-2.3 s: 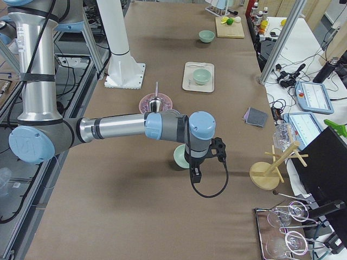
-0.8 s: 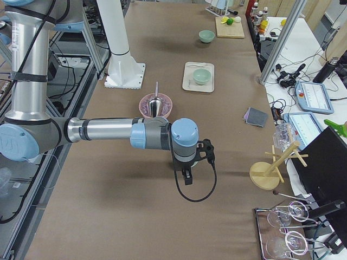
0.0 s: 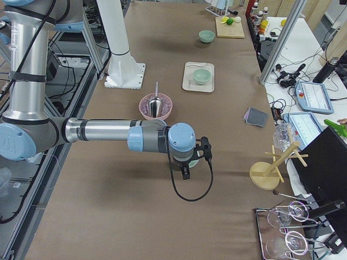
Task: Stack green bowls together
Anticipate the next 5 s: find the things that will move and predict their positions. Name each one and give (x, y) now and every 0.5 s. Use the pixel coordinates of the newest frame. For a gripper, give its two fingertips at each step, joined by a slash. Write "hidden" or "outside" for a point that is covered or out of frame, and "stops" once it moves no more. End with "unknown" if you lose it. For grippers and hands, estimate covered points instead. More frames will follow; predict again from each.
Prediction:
green bowl: (187, 156) (185, 156) (185, 156) (185, 156) (185, 156) (185, 155) (193, 141) (201, 127) (206, 105) (208, 77) (207, 68)
robot's left gripper: outside outside outside outside outside outside outside outside/(187, 1) (190, 9)/(190, 12) (192, 19)/(192, 22) (194, 21)/(194, 25)
robot's right gripper: (181, 154)/(185, 174) (184, 154)/(188, 173) (197, 164)/(202, 181) (197, 161)/(200, 177) (193, 159)/(197, 174) (189, 162)/(192, 173) (189, 167)/(189, 168) (199, 149)/(200, 150) (214, 112)/(214, 113) (208, 82)/(208, 82) (203, 73)/(203, 73)

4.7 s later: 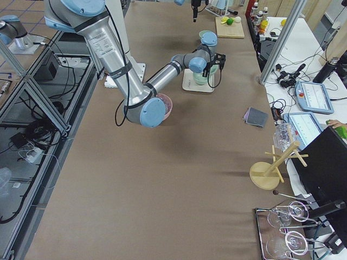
green bowl: (209, 67) (205, 69) (202, 71) (203, 72) stops
green bowl: (207, 36) (207, 36) (207, 36) (207, 36) (207, 36) (207, 36) (207, 36) (206, 37) (206, 38) (206, 47) (206, 57)
robot's left gripper: (193, 20)/(193, 24) (194, 21)/(194, 25) (194, 21)/(194, 25) (194, 21)/(194, 25) (196, 23)/(196, 27) (199, 28)/(200, 32) (202, 31)/(203, 35) (202, 33)/(203, 36) (203, 36)/(203, 36) (207, 38)/(207, 38) (202, 56)/(202, 56)
robot's right gripper: (206, 76)/(205, 77) (202, 74)/(202, 74) (200, 76)/(200, 76) (200, 76)/(200, 77) (201, 77)/(201, 78) (205, 71)/(203, 81) (206, 79)/(203, 90) (205, 81)/(202, 93) (205, 83)/(202, 95) (206, 97)/(204, 110) (204, 121)/(205, 136)

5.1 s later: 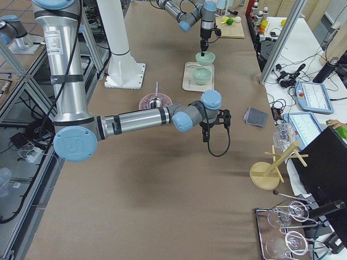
green bowl: (205, 58) (205, 63) (204, 68) (203, 71) stops
robot's left gripper: (201, 58)/(201, 58) (199, 62)/(199, 63) (199, 65)/(199, 66) (200, 66)/(201, 68) (203, 54)/(205, 58) (201, 26)/(199, 30) (195, 8)/(191, 12) (191, 1)/(188, 6) (191, 0)/(187, 5) stops
robot's right gripper: (204, 125)/(205, 140) (204, 134)/(205, 150) (204, 136)/(205, 151) (204, 135)/(205, 151) (205, 135)/(205, 151) (205, 138)/(207, 154) (202, 149)/(204, 166) (197, 162)/(200, 180) (195, 169)/(198, 188) (193, 173)/(196, 192) (194, 174)/(197, 193)

